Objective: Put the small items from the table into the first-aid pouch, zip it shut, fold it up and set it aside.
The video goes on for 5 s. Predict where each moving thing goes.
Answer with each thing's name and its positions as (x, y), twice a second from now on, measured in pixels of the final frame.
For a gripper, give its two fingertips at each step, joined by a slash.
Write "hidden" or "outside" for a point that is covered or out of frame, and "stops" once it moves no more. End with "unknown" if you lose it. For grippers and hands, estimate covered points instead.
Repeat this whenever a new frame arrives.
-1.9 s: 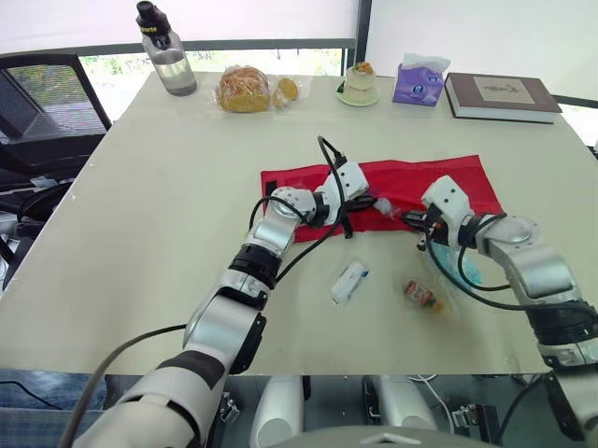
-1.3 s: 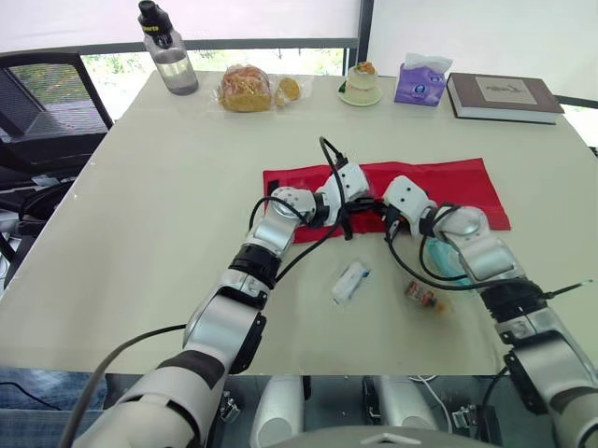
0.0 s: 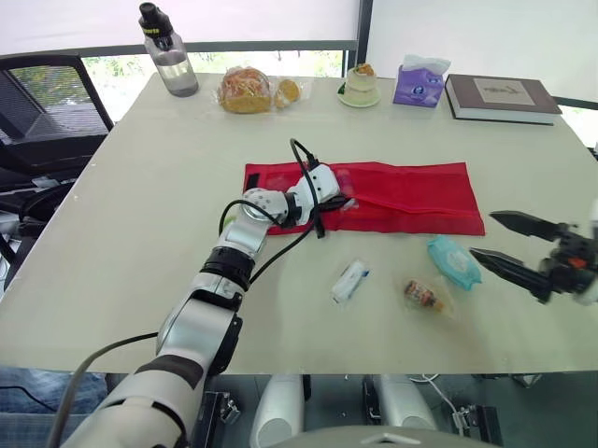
white gauze roll: (349, 282) (349, 282) (349, 283) (345, 289) (341, 296) (338, 300) (338, 300) (340, 306) (369, 270) (393, 237) (400, 224)
left gripper: (349, 198)/(349, 202) (347, 199)/(347, 203) (345, 200)/(345, 203) (346, 199)/(346, 203) (348, 199)/(348, 203) (350, 199)/(350, 203) (351, 199)/(351, 203) (351, 199)/(351, 203) (352, 200)/(352, 204) (355, 201)/(355, 204) (363, 201)/(363, 204)
right gripper: (489, 214)/(469, 250) (479, 226)/(464, 269) (464, 240)/(454, 285) (425, 257)/(419, 287) (387, 274)/(385, 288) (366, 280)/(371, 292) (345, 273)/(363, 311) (348, 282)/(356, 296) (382, 259)/(384, 265) (407, 235)/(407, 240) (410, 224)/(409, 230)

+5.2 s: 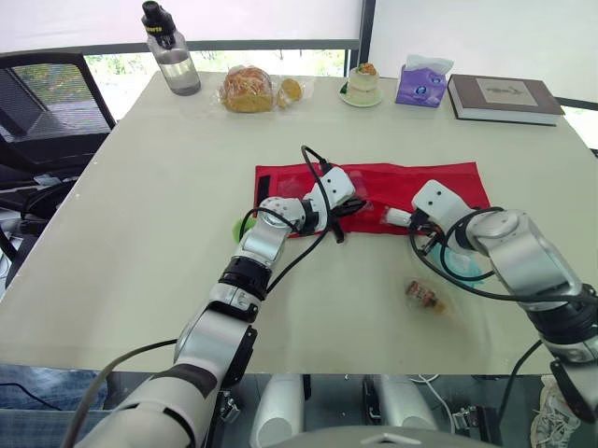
small pale bottle: (358, 189) (358, 191) (356, 191) (354, 192) (352, 192) (350, 192) (349, 192) stops
white gauze roll: (403, 218) (392, 210) (375, 197) (370, 193) (369, 194) (368, 192) (366, 191) (364, 190) stops
green ring zipper charm: (251, 231) (253, 238) (254, 243) (252, 244) (251, 245) hidden hidden hidden (244, 245) hidden hidden
left gripper: (366, 201)/(366, 204) (368, 206)/(368, 209) (367, 209)/(367, 213) (365, 209)/(365, 213) (362, 210)/(362, 214) (361, 211)/(361, 215) (360, 211)/(360, 215) (358, 211)/(358, 215) stops
right gripper: (411, 219)/(409, 226) (397, 212)/(394, 218) (380, 202)/(377, 209) (381, 201)/(376, 212) (388, 205)/(381, 222) (381, 206)/(375, 217) (374, 206)/(370, 213) (398, 212)/(394, 216) (466, 225)/(463, 230) (578, 236)/(552, 284) outside

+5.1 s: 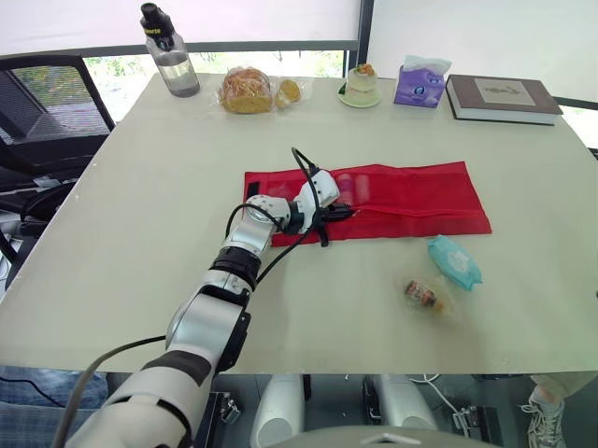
small brown bottle in plastic wrap: (424, 296) (424, 296) (424, 296) (425, 296) (427, 289) (417, 250) (391, 224) (387, 212) (384, 201) stops
green ring zipper charm: hidden hidden hidden (244, 242) (246, 241) (246, 241) (247, 243) (251, 259) (258, 277) (260, 283) (259, 284)
left gripper: (354, 209)/(354, 213) (354, 209)/(354, 213) (355, 209)/(355, 213) (357, 208)/(357, 212) (359, 208)/(359, 212) (359, 208)/(359, 212) (361, 211)/(361, 214) (362, 213)/(362, 217) (364, 218)/(364, 222) (368, 222)/(368, 226) (367, 222)/(367, 226)
right gripper: outside outside (527, 278)/(514, 327) (467, 288)/(449, 329) (442, 287)/(426, 308) (429, 252)/(416, 262) (397, 223)/(388, 231) (393, 211)/(385, 219) (390, 199)/(384, 206) (393, 199)/(380, 217) (392, 203)/(382, 218)

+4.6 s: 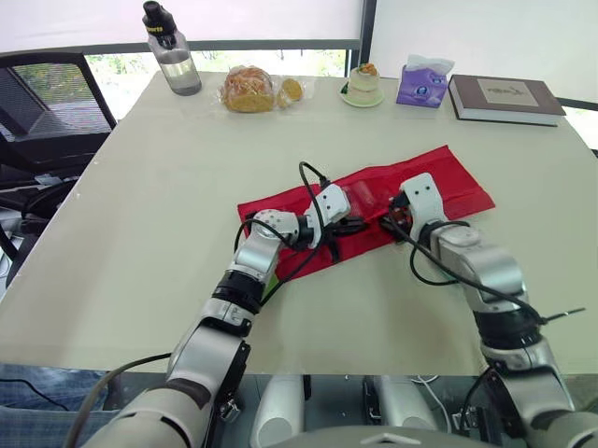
red first-aid pouch: (364, 211) (361, 211) (358, 212) (359, 212) (353, 211) (346, 211) (340, 210) (326, 210) (319, 205) stops
small pale bottle: (353, 201) (351, 201) (348, 201) (348, 201) (340, 200) (329, 200) (319, 199) (307, 198) (301, 191) stops
white gauze roll: (364, 194) (362, 195) (360, 196) (360, 196) (353, 196) (343, 196) (334, 196) (323, 196) (317, 190) stops
small brown bottle in plastic wrap: (387, 204) (383, 202) (380, 199) (379, 197) (371, 196) (361, 195) (351, 193) (340, 194) (334, 190) stops
green ring zipper charm: (261, 284) (259, 284) (257, 285) (258, 285) (247, 280) (233, 275) (219, 270) (202, 264) (192, 248) (192, 242) (191, 242)
left gripper: (368, 223)/(368, 227) (366, 222)/(366, 226) (365, 221)/(365, 225) (365, 221)/(365, 225) (355, 220)/(355, 224) (341, 220)/(341, 223) (328, 219)/(328, 222) (313, 219)/(313, 223) (296, 204)/(300, 234) (317, 191)/(321, 225) (354, 189)/(356, 219)
right gripper: (393, 199)/(379, 219) (392, 204)/(382, 218) (390, 210)/(385, 216) (390, 214)/(387, 219) (394, 216)/(391, 220) (399, 217)/(396, 222) (404, 219)/(401, 223) (437, 237)/(433, 241) (455, 233)/(437, 266) (466, 232)/(441, 269) (484, 234)/(450, 266)

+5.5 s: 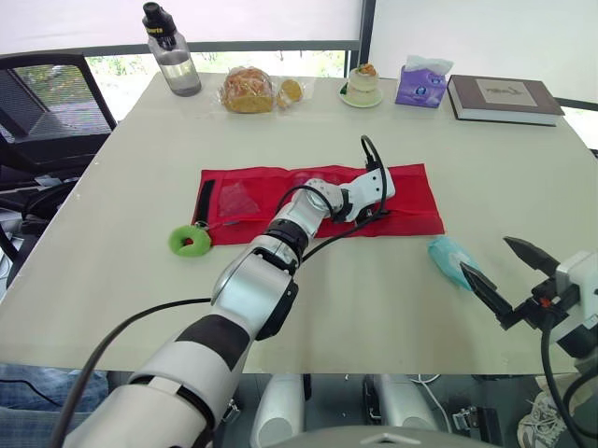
red first-aid pouch: (318, 203) (318, 203) (318, 202) (318, 202) (318, 202) (321, 203) (326, 203) (331, 204) stops
small pale bottle: (301, 189) (301, 188) (301, 188) (301, 188) (302, 188) (305, 189) (310, 189) (315, 191) (320, 192) hidden hidden
white gauze roll: (317, 187) (317, 186) (317, 186) (317, 186) (318, 186) (320, 187) (325, 187) (330, 189) (335, 190) stops
small brown bottle in plastic wrap: (334, 187) (334, 186) (334, 186) (334, 186) (335, 186) (337, 187) (342, 187) (347, 188) (351, 189) stops
light blue wipes pack: (454, 261) (455, 262) (456, 263) (457, 263) (451, 256) (434, 237) (423, 221) (419, 209) (415, 197) stops
green ring zipper charm: (190, 241) (190, 241) (190, 241) (191, 241) (191, 241) (193, 241) (198, 241) (202, 243) (207, 244) hidden hidden
left gripper: (391, 187)/(392, 214) (392, 192)/(392, 210) (393, 197)/(393, 207) (394, 201)/(394, 205) (394, 203)/(394, 207) (399, 203)/(399, 207) (405, 203)/(406, 207) (411, 203)/(412, 208) (417, 203)/(419, 209) (388, 195)/(392, 219) (353, 188)/(359, 230)
right gripper: (503, 237)/(460, 262) (494, 245)/(456, 270) (485, 254)/(452, 278) (477, 260)/(448, 285) (468, 261)/(452, 275) (448, 246)/(441, 253) (439, 231)/(429, 239) (440, 223)/(424, 234) (440, 216)/(418, 228) (446, 217)/(427, 225) (453, 222)/(443, 226)

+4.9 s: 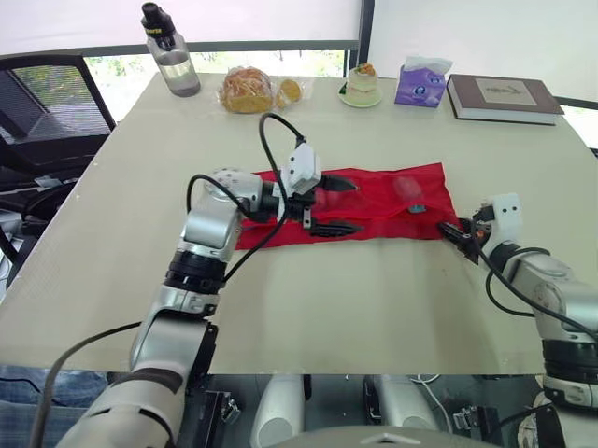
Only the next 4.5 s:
red first-aid pouch: (332, 206) (373, 215) (421, 226) (419, 226) (419, 226) (421, 226) (421, 225) (428, 225) (446, 225) (449, 225)
small pale bottle: hidden (353, 202) (400, 211) (398, 211) (398, 211) (399, 211) (399, 212) hidden (425, 212) (425, 212)
white gauze roll: (331, 193) (369, 201) (416, 210) (414, 209) (415, 209) (416, 209) (415, 210) (421, 209) (437, 210) (441, 210)
small brown bottle in plastic wrap: (348, 192) (386, 201) (433, 211) (431, 210) (431, 210) (433, 210) (432, 211) (438, 210) (455, 211) (459, 211)
light blue wipes pack: (409, 193) (449, 205) (499, 216) (496, 215) (496, 215) (496, 215) (494, 215) (502, 214) (518, 214) (521, 214)
green ring zipper charm: hidden (239, 248) (284, 255) (282, 255) (283, 255) (285, 257) (286, 259) (295, 260) (314, 260) (317, 256)
left gripper: (358, 188)/(363, 229) (340, 189)/(347, 233) (315, 181)/(329, 218) (285, 185)/(303, 203) (291, 211)/(301, 216) (307, 217)/(309, 221) (309, 222)/(309, 227) (316, 224)/(316, 228) (333, 224)/(333, 229) (339, 224)/(339, 229)
right gripper: (452, 218)/(437, 224) (488, 237)/(485, 241) (532, 230)/(512, 242) (494, 206)/(456, 236) (440, 212)/(412, 254) (423, 211)/(399, 256) (411, 213)/(389, 260) (344, 213)/(325, 259) (321, 240)/(311, 285) (320, 253)/(315, 274)

